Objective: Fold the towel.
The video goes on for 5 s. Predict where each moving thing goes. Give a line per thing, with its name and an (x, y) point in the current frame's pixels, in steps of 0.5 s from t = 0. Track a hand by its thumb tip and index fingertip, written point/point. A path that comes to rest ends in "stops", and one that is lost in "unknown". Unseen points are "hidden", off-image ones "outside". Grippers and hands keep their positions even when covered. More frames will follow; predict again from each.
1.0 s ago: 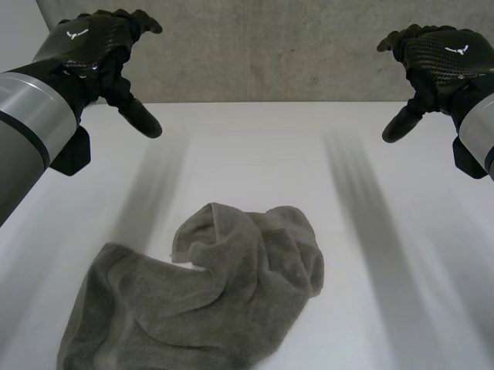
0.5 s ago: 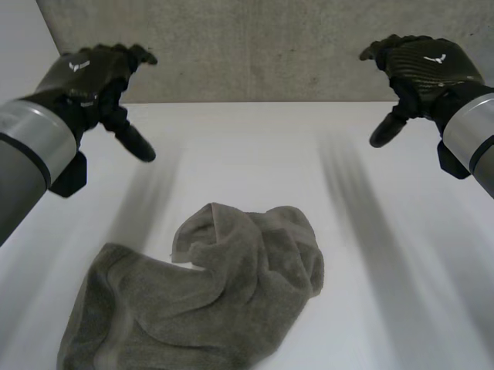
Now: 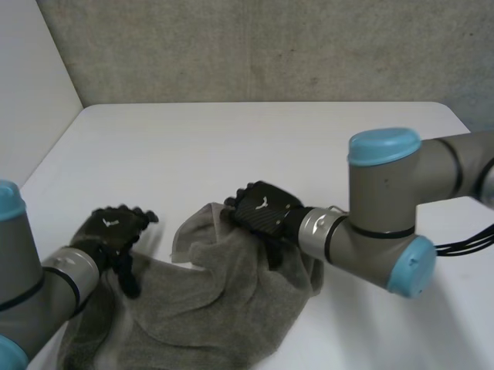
gray towel: (197, 297) (226, 225) (264, 258) (282, 259) (278, 258) (270, 254) (253, 245) (252, 240) (251, 210) (251, 180) (254, 167)
left hand: (134, 294)/(157, 220) (153, 203)/(164, 179) (189, 272)/(208, 234) (172, 302)/(197, 259) (180, 284)/(202, 245) (183, 221)/(197, 193) (166, 196)/(178, 173) (156, 197)/(168, 174) (158, 147)/(168, 124) (160, 97)/(168, 74) (159, 103)/(167, 80)
right hand: (274, 267)/(225, 217) (324, 141)/(311, 116) (371, 259)/(334, 216) (402, 263)/(368, 220) (413, 282)/(388, 247) (413, 243)/(388, 214) (377, 253)/(353, 208) (366, 272)/(346, 226) (369, 200)/(350, 163) (372, 129)/(354, 99) (369, 120)/(351, 95)

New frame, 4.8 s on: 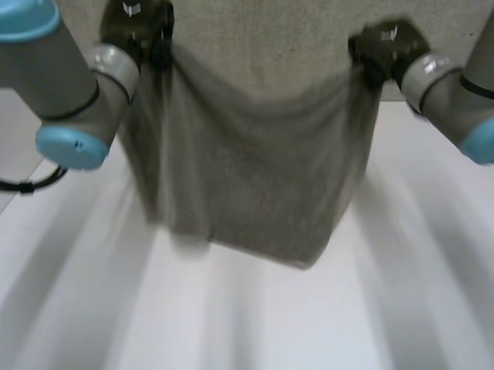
gray towel: (251, 162) (258, 174) (264, 185) (263, 192) (263, 195) (263, 194) (266, 185) (270, 173) (273, 165) (271, 170) (269, 175)
left hand: (161, 67)/(168, 44) (157, 157)/(166, 133) (152, 227)/(165, 203) (151, 224)/(168, 196) (148, 224)/(169, 190) (138, 220)/(152, 197) (121, 188)/(133, 168) (102, 150)/(115, 129) (91, 129)/(105, 106) (107, 171)/(122, 147) (123, 213)/(139, 188)
right hand: (374, 86)/(356, 61) (363, 171)/(344, 147) (357, 243)/(337, 217) (371, 256)/(348, 227) (376, 264)/(351, 232) (378, 262)/(356, 232) (403, 224)/(377, 195) (432, 176)/(402, 148) (452, 145)/(420, 117) (438, 177)/(410, 150) (423, 209)/(401, 182)

